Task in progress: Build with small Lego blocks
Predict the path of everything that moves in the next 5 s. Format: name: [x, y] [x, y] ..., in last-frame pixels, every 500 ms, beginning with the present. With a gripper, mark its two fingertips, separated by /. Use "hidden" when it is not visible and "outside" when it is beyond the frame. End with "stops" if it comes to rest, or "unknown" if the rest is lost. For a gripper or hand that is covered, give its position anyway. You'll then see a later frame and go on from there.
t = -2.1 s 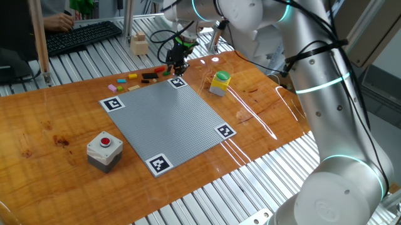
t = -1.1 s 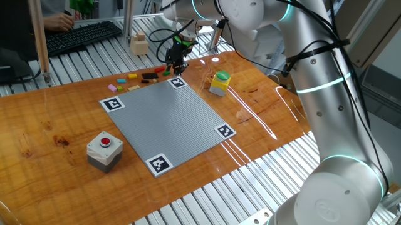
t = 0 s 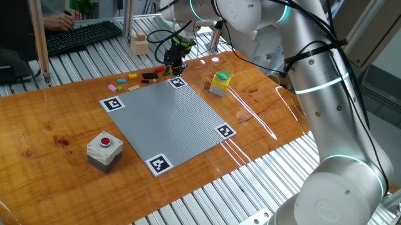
gripper: [166, 72]/[171, 78] [166, 72]/[171, 78] [166, 71]/[171, 77] [167, 70]/[172, 76] [167, 70]/[171, 76] [167, 71]/[171, 77] [166, 72]/[170, 78] [166, 69]/[171, 75] [166, 67]/[172, 72] [166, 69]/[170, 71] [166, 71]/[166, 71]

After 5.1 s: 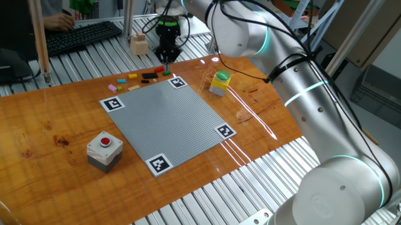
gripper: [165, 71]/[165, 71] [159, 67]/[159, 67] [159, 65]/[159, 65] [159, 67]/[159, 67] [159, 67]/[159, 67] [161, 69]/[161, 69] [159, 67]/[159, 67] [159, 68]/[159, 68] [158, 65]/[158, 65] [160, 65]/[160, 65] [161, 67]/[161, 67]

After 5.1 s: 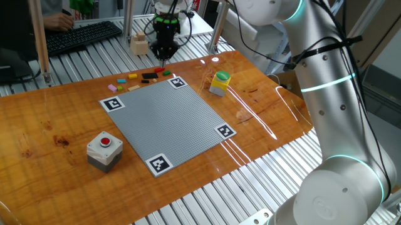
gripper: [161, 66]/[161, 66] [162, 67]/[162, 67] [161, 67]/[161, 67] [161, 67]/[161, 67] [161, 67]/[161, 67] [163, 66]/[163, 66] [163, 63]/[163, 63] [163, 66]/[163, 66] [157, 69]/[157, 69] [154, 72]/[154, 72] [154, 72]/[154, 72]

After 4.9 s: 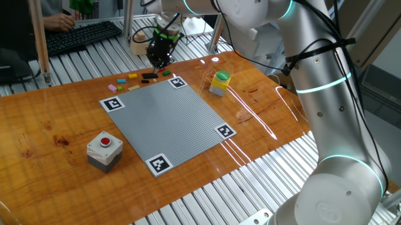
gripper: [154, 72]/[154, 72] [153, 73]/[153, 73] [152, 76]/[152, 76] [149, 78]/[153, 78] [149, 78]/[153, 77] [151, 79]/[155, 78] stops

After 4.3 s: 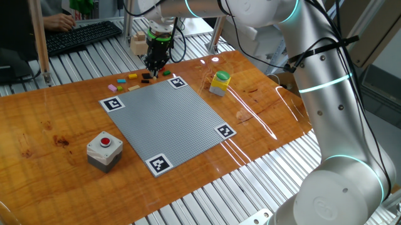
small tan Lego brick: [155, 77] [156, 78] [157, 79] [158, 82] [160, 84] stops
gripper: [152, 76]/[153, 76] [152, 77]/[154, 77] [154, 78]/[155, 77] [156, 80]/[157, 80] stops

